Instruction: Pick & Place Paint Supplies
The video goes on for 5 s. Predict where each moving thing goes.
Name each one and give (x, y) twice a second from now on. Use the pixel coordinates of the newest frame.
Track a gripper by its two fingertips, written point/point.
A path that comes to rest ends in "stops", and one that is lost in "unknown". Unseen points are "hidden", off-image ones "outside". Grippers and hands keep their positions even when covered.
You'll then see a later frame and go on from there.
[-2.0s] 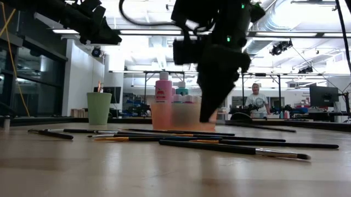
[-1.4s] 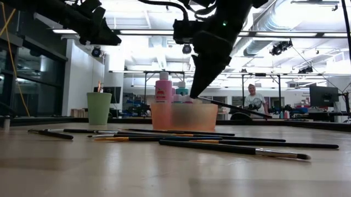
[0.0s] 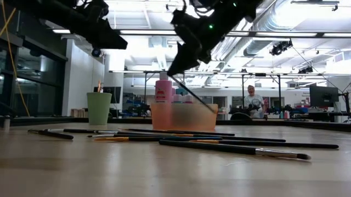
black paintbrush with silver ferrule: (191, 93) (162, 46) (156, 36) (146, 40) (146, 40) (146, 40) (132, 53) (116, 61) (107, 65) (103, 71) (100, 80)
robot's left gripper: (126, 47)/(127, 44) (142, 40)/(140, 31) (151, 38)/(150, 28) (151, 39)/(150, 29) (150, 37)/(150, 35) (150, 39)/(150, 39) (131, 51)/(131, 51) (116, 59)/(117, 59) (107, 58)/(108, 58) (101, 62)/(102, 62) (103, 73)/(104, 73)
robot's right gripper: (169, 74)/(169, 74) (160, 24)/(160, 24) (158, 7)/(158, 7) (148, 10)/(148, 10) (149, 9)/(149, 9) (148, 13)/(148, 15) (165, 26)/(167, 34) (191, 32)/(194, 38) (197, 38)/(199, 45) stops

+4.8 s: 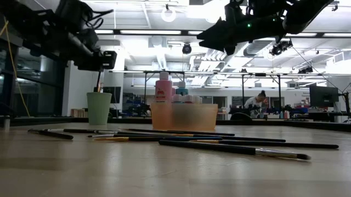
black paintbrush with silver ferrule: (100, 74) (99, 89) (100, 103) stops
robot's left gripper: (101, 70)/(102, 70) (100, 82)/(101, 82) (97, 83)/(106, 84) (99, 72)/(111, 71) (108, 54)/(118, 52) (116, 44)/(124, 41) (127, 30)/(131, 25) (121, 23)/(125, 18) (118, 24)/(120, 18) stops
robot's right gripper: (196, 37)/(199, 44) (196, 37)/(198, 43) (197, 38)/(199, 45) (198, 38)/(200, 46) (213, 29)/(213, 38) (219, 20)/(216, 34) (220, 21)/(216, 38) (209, 86)/(205, 94) (206, 131)/(205, 132) (202, 143)/(201, 141) (195, 150)/(194, 146)

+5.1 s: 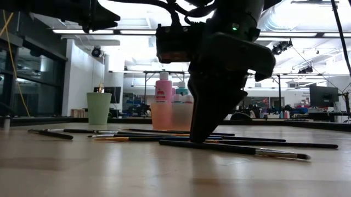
black paintbrush with orange bristles: (264, 144) (264, 144) (259, 142) (239, 109) (197, 84) (161, 55) (145, 41) (139, 41) (135, 40) stops
robot's left gripper: (117, 25)/(120, 19) (117, 26)/(120, 20) (117, 26)/(120, 20) (117, 26)/(120, 20) (117, 28)/(120, 22) (122, 28)/(123, 22) (134, 36)/(133, 28) (136, 35)/(134, 26) (140, 30)/(137, 20) (142, 33)/(140, 26) (141, 29)/(141, 29)
robot's right gripper: (193, 150)/(192, 146) (199, 150)/(198, 148) (201, 150)/(201, 150) (185, 98)/(185, 98) (169, 60)/(169, 60) (164, 13)/(164, 13) (142, 9)/(142, 9) (141, 12)/(141, 12) stops

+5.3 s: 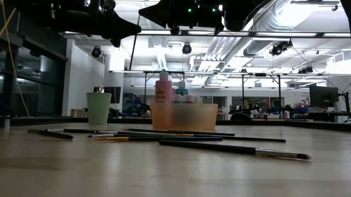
black paintbrush with orange bristles: (135, 41) (132, 44) (123, 53) (114, 57) (106, 64) (101, 69) (100, 73) (100, 78) (97, 81) (92, 91) (92, 102)
robot's left gripper: (141, 29)/(141, 29) (139, 32)/(139, 31) (128, 44)/(128, 44) (116, 46)/(116, 46) (109, 55)/(109, 55) (105, 55)/(105, 55) (104, 63)/(104, 63) (103, 69)/(104, 69) (100, 69)/(107, 69) (94, 68)/(109, 68) (99, 63)/(113, 62)
robot's right gripper: (140, 11)/(140, 11) (156, 19)/(159, 26) (188, 35)/(192, 41) (206, 41)/(209, 50) (207, 39)/(209, 48) (207, 40)/(209, 48) (207, 40)/(209, 48) (207, 40)/(209, 48) (207, 41)/(210, 50) (208, 43)/(210, 51) (208, 45)/(210, 53)

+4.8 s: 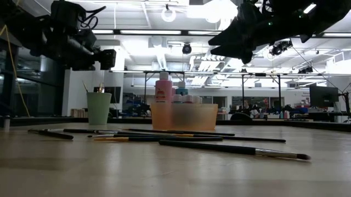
black paintbrush with gold ferrule: (228, 137) (228, 137) (228, 137) (228, 137) (228, 137) (228, 137) (228, 137) (228, 137) (227, 137) (226, 132) (215, 117)
robot's left gripper: (95, 69)/(110, 68) (107, 52)/(119, 49) (111, 47)/(122, 43) (112, 47)/(122, 44) (112, 51)/(122, 48) stops
robot's right gripper: (208, 44)/(210, 52) (210, 50)/(212, 58) (231, 54)/(232, 62) (222, 73)/(223, 82) (179, 105)/(185, 108) (178, 124)/(181, 122) (175, 134)/(178, 132) (175, 137)/(177, 136) (178, 142)/(179, 141) (181, 147)/(181, 147) (165, 109)/(165, 109)

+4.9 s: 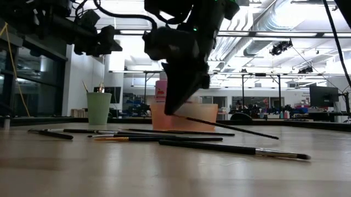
black paintbrush with gold ferrule: (222, 126) (186, 80) (160, 57) (134, 34) (127, 32) (127, 34) (119, 46) (109, 60) (101, 74) (102, 85) (103, 95)
robot's left gripper: (111, 52)/(122, 50) (119, 50)/(127, 46) (132, 31)/(128, 22) (132, 31)/(128, 21) (131, 26)/(129, 19) (130, 23)/(130, 22) (129, 41)/(129, 41) (112, 56)/(112, 56) (105, 61)/(105, 61) (101, 70)/(104, 70) (97, 70)/(107, 71)
robot's right gripper: (169, 114)/(169, 114) (160, 61)/(160, 61) (138, 14)/(138, 14) outside (123, 1)/(123, 1) (123, 1)/(123, 1) (147, 10)/(153, 15) (181, 27)/(189, 31) (188, 40)/(195, 44) (186, 35)/(193, 40) (187, 36)/(194, 41)

